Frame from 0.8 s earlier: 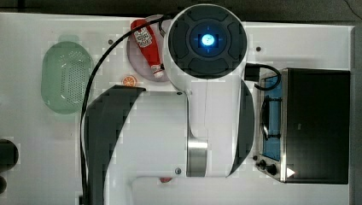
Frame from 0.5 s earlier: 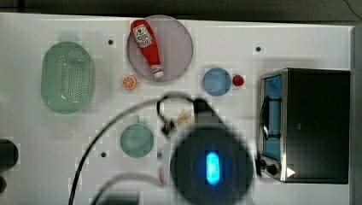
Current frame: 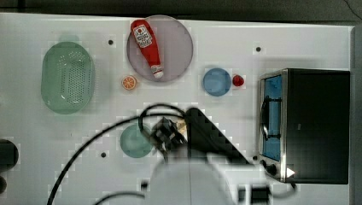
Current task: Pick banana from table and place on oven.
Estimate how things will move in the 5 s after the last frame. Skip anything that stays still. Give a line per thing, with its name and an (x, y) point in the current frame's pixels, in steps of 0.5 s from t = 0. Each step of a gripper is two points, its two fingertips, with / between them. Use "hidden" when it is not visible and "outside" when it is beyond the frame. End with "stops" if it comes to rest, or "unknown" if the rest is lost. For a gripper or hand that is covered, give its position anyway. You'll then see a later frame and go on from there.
peeled toy banana: (179, 124) (179, 124) (179, 124) (179, 124) (178, 123) (179, 123) hidden hidden (279, 118) hidden hidden
gripper: (203, 163)/(172, 130) (198, 131)/(179, 109) (193, 134)/(176, 116) (190, 128)/(174, 111) (180, 127)/(169, 116) (182, 125)/(175, 118) (185, 121)/(177, 113) (205, 113)/(195, 100) (290, 117)/(283, 106) (338, 146)/(331, 136) (345, 140)/(326, 120)

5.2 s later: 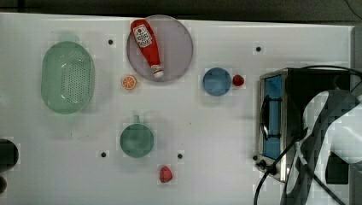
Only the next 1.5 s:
gripper: (349, 132)/(325, 110) (315, 136)/(287, 112) (235, 122)/(207, 88) (179, 143)/(152, 108)

